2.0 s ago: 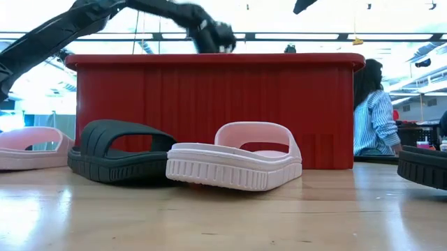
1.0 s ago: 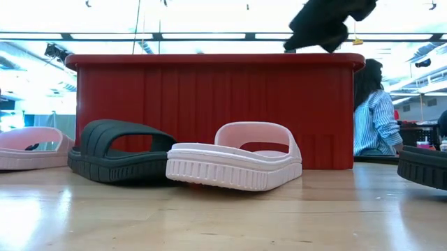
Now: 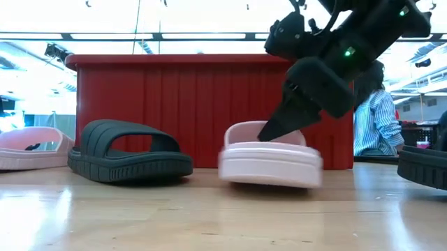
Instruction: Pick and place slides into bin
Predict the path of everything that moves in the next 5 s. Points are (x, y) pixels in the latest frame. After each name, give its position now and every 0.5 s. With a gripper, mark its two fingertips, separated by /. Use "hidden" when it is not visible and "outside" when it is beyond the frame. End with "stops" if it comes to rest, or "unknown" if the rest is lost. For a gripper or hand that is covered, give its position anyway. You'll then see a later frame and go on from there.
pink slide sandal: (270, 156) hidden (271, 11) hidden hidden hidden hidden hidden hidden hidden hidden
right gripper: (264, 144)/(259, 138) outside (276, 0)/(272, 0) (279, 77)/(275, 74) (278, 110)/(273, 106) (284, 117)/(266, 108) (286, 74)/(274, 64) (286, 25)/(284, 12) (291, 4)/(291, 1) (284, 20)/(285, 8) (280, 19)/(281, 5)

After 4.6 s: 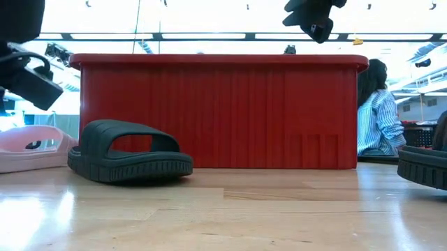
pink slide sandal: (29, 150) (29, 151) (26, 141) (117, 71) (210, 6) hidden hidden hidden hidden hidden hidden
black slide sandal: (433, 162) (433, 162) (433, 162) (433, 162) (433, 162) (433, 162) (433, 162) (433, 162) (433, 162) (433, 162) (443, 157)
black slide sandal: (129, 153) (129, 153) (129, 153) (163, 155) (196, 157) stops
left gripper: outside (1, 132)/(6, 125) (1, 113)/(6, 108) outside outside outside (199, 103)/(206, 103) (199, 112)/(216, 112) (214, 81)/(237, 81) outside outside

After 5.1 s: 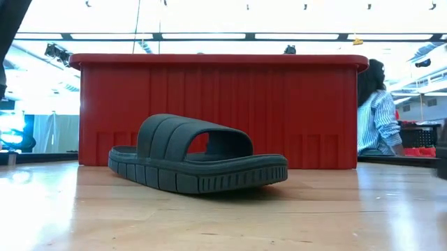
black slide sandal: (445, 156) hidden hidden hidden hidden hidden hidden hidden hidden hidden (253, 12)

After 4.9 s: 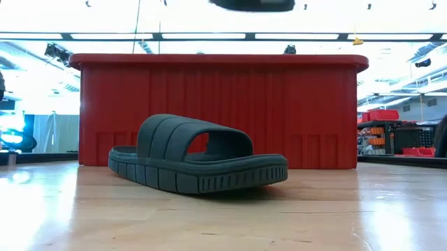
black slide sandal: (252, 2) (258, 52) hidden (264, 53) hidden hidden hidden hidden hidden hidden hidden
left gripper: outside outside outside outside outside outside outside outside outside (177, 98)/(194, 68) (190, 114)/(202, 93)
right gripper: outside (239, 47)/(233, 43) (249, 73)/(244, 68) (286, 85)/(281, 80) (295, 99)/(290, 93) (302, 96)/(286, 81) (278, 49)/(272, 40) (254, 3)/(257, 0) outside outside outside

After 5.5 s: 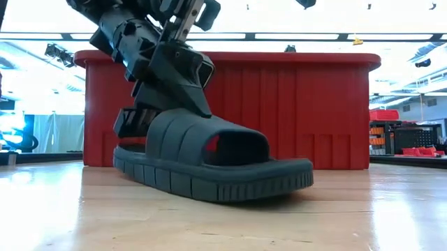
black slide sandal: (211, 160) (243, 14) (215, 3) hidden hidden (181, 50) hidden hidden hidden hidden hidden
left gripper: (203, 130)/(210, 117) outside outside (179, 80)/(186, 77) (146, 96)/(156, 93) (151, 84)/(169, 77) outside outside outside outside (89, 0)/(70, 0)

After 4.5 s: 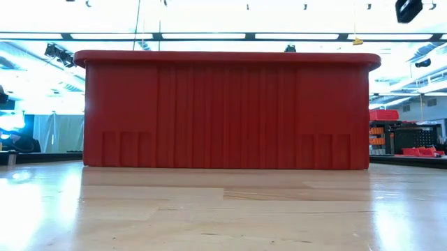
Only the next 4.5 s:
left gripper: outside (89, 0)/(70, 0) (94, 0)/(72, 0) (100, 0)/(77, 0) (106, 5)/(84, 0) (107, 7)/(87, 0) (107, 5)/(87, 0) stops
right gripper: outside (374, 0)/(393, 0) (364, 3)/(383, 0) (358, 8)/(374, 0) (358, 9)/(371, 0) (358, 10)/(371, 0) stops

